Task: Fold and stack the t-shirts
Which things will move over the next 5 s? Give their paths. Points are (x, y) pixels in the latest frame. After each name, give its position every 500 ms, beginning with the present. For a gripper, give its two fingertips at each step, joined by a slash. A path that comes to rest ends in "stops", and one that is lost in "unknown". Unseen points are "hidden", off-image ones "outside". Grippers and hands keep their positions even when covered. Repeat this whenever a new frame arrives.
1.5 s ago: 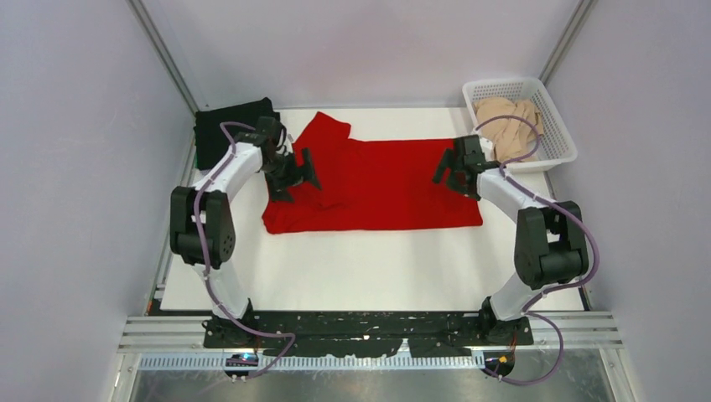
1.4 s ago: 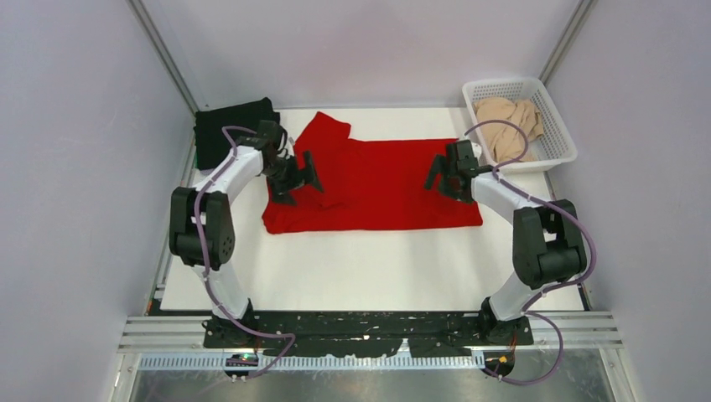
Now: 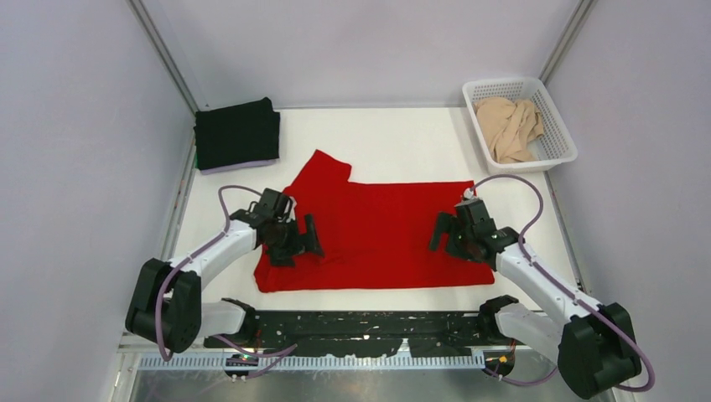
robot's left gripper: (295, 264)/(322, 254) (307, 260)/(335, 252) (313, 255)/(341, 247) (294, 267)/(323, 258) (286, 269)/(313, 257) (277, 268)/(304, 254) (276, 273)/(303, 258) (276, 273)/(303, 258) (276, 273)/(303, 258) (275, 274)/(302, 259) (286, 253)/(313, 241)
robot's right gripper: (429, 246)/(459, 254) (433, 231)/(462, 236) (435, 230)/(465, 234) (385, 246)/(409, 231) (329, 267)/(332, 241) (319, 273)/(316, 252) (312, 257)/(312, 253) (319, 248)/(319, 246) (332, 238)/(333, 237) (340, 225)/(365, 207) (393, 212)/(422, 209)

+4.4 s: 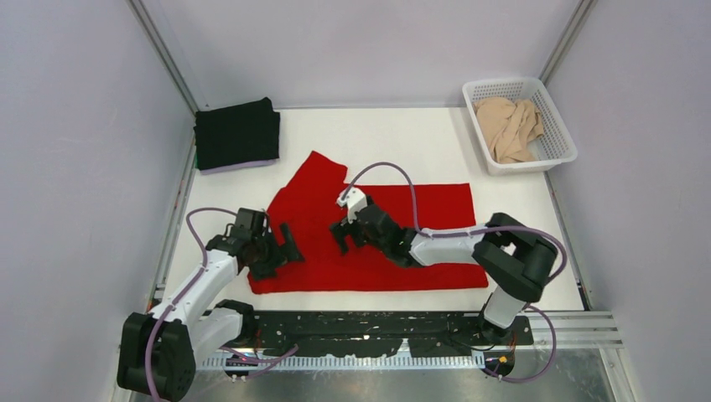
robot's left gripper: (276, 273)/(302, 259) (282, 257)/(308, 244) (304, 254)/(331, 245) (309, 257)/(335, 247) (303, 263)/(330, 254) (303, 203)/(331, 193) (308, 147)/(333, 136) (311, 160)/(334, 147) (316, 168)/(336, 162) (318, 172)/(327, 170) (322, 171)/(323, 171)
robot's right gripper: (335, 234)/(358, 215) (386, 204)/(414, 199) (407, 247)/(436, 247) (410, 254)/(438, 259) (416, 257)/(445, 262) (410, 229)/(441, 231) (413, 225)/(443, 226) (413, 226)/(443, 228) (415, 228)/(444, 230) (417, 226)/(447, 228) (433, 217)/(464, 224)

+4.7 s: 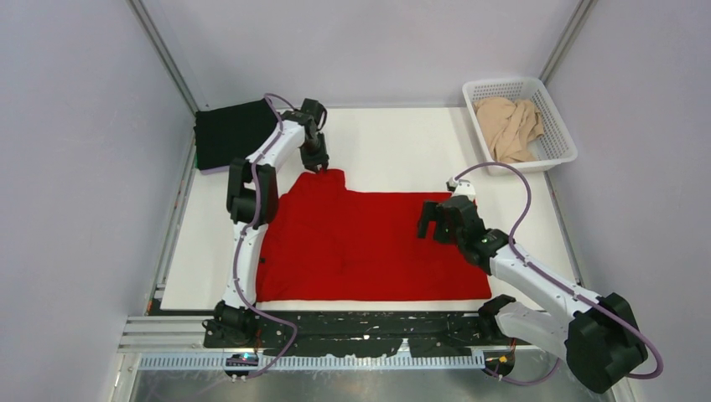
red t-shirt: (367, 241) (367, 241) (368, 243) (368, 244) (369, 245) (370, 247) (370, 252) (370, 259) stops
robot's left gripper: (319, 172)/(325, 170) (325, 173)/(325, 173) (328, 178)/(329, 178) (328, 183)/(328, 183) (326, 190)/(327, 190) (322, 197)/(322, 197) (311, 216)/(312, 216) (300, 237)/(301, 237) (299, 249)/(301, 249) (284, 267)/(316, 268) (306, 240)/(338, 241)
robot's right gripper: (419, 226)/(449, 228) (449, 201)/(479, 212) (453, 185)/(479, 194) (460, 194)/(475, 199) (466, 197)/(467, 198) (464, 200)/(465, 200) (467, 209)/(467, 209) (473, 219)/(474, 219) (472, 227)/(473, 227) (464, 235)/(498, 244) (446, 220)/(478, 227)

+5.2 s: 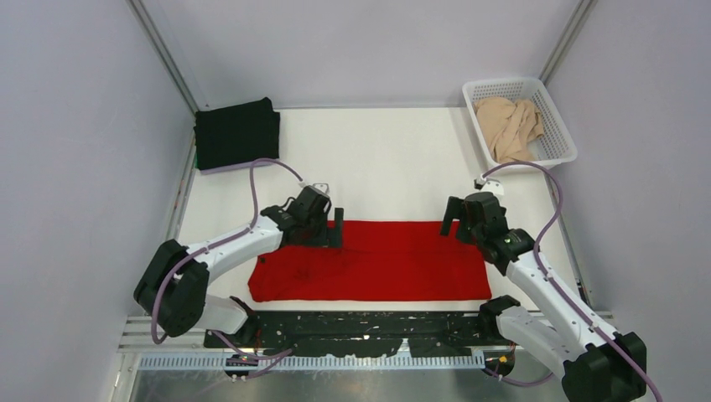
red t-shirt: (371, 261) (372, 262) (375, 267) (375, 267) (375, 267) (378, 237) (376, 210) stops
robot's left gripper: (310, 241)/(341, 243) (323, 257)/(352, 258) (332, 275)/(362, 287) (334, 275)/(362, 292) (300, 268)/(329, 260) (313, 203)/(334, 183) (369, 147)/(379, 122) (378, 142)/(387, 117) (343, 111)/(363, 90) (311, 237)/(336, 227) (320, 286)/(332, 284)
robot's right gripper: (444, 225)/(476, 231) (448, 221)/(480, 228) (448, 222)/(480, 229) (447, 223)/(479, 229) (435, 227)/(465, 231) (424, 237)/(453, 239) (373, 262)/(395, 254) (370, 270)/(391, 259) (395, 251)/(422, 247) (399, 273)/(425, 268) (405, 291)/(420, 288)

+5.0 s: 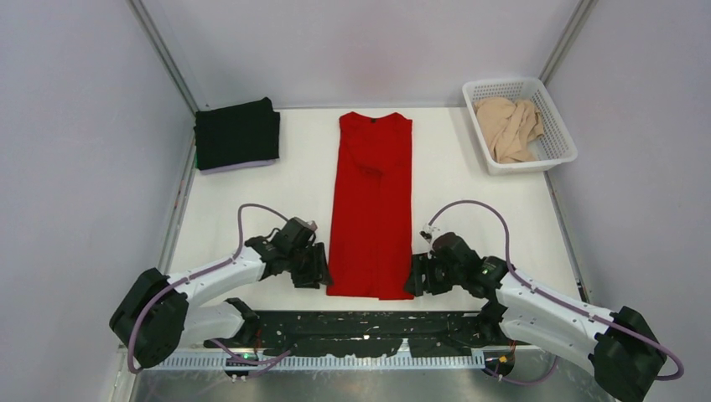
red t-shirt: (372, 208) (373, 208) (373, 209) (373, 193) (374, 182) stops
robot's left gripper: (319, 286)/(332, 283) (333, 293)/(333, 293) (334, 294)/(334, 294) (347, 250)/(347, 250) (344, 205)/(345, 204) (342, 185)/(343, 185) (336, 170)/(356, 159) (318, 199)/(342, 188) (320, 230)/(336, 223) (330, 228)/(338, 225) (336, 226)/(337, 226)
robot's right gripper: (405, 291)/(421, 288) (404, 294)/(411, 293) (405, 294)/(405, 294) (398, 256)/(398, 256) (407, 213)/(408, 213) (406, 189)/(407, 190) (400, 165)/(415, 174) (405, 190)/(428, 199) (400, 228)/(421, 232) (397, 228)/(411, 232) (397, 231)/(410, 233)

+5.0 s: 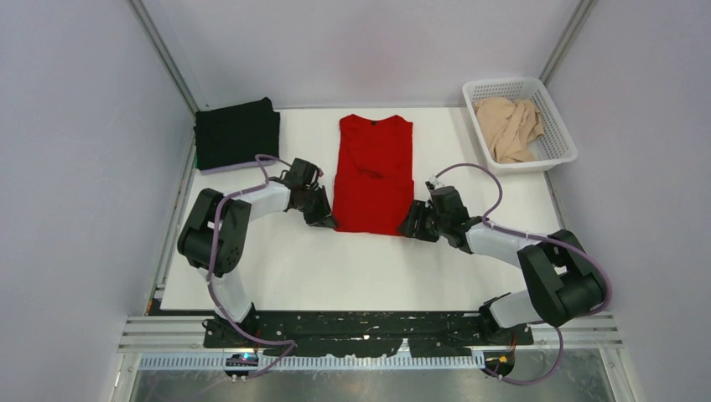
red t-shirt: (373, 177) (373, 177) (366, 211) (362, 225) (361, 221) (362, 216) (362, 212) (362, 210) (362, 210) (361, 212) (355, 221)
robot's left gripper: (336, 226)/(337, 226) (336, 226)/(337, 226) (323, 260)/(323, 260) (311, 266)/(311, 266) (312, 224)/(313, 224) (318, 193)/(319, 193) (325, 180)/(326, 180) (315, 180)/(340, 169) (328, 191)/(352, 181) (330, 209)/(353, 198) (306, 223)/(333, 213)
robot's right gripper: (398, 232)/(410, 234) (402, 234)/(404, 235) (397, 263)/(398, 263) (398, 275)/(399, 275) (406, 233)/(407, 233) (409, 210)/(409, 210) (407, 198)/(408, 198) (399, 180)/(417, 188) (373, 203)/(390, 204) (371, 232)/(388, 237) (387, 217)/(411, 216)

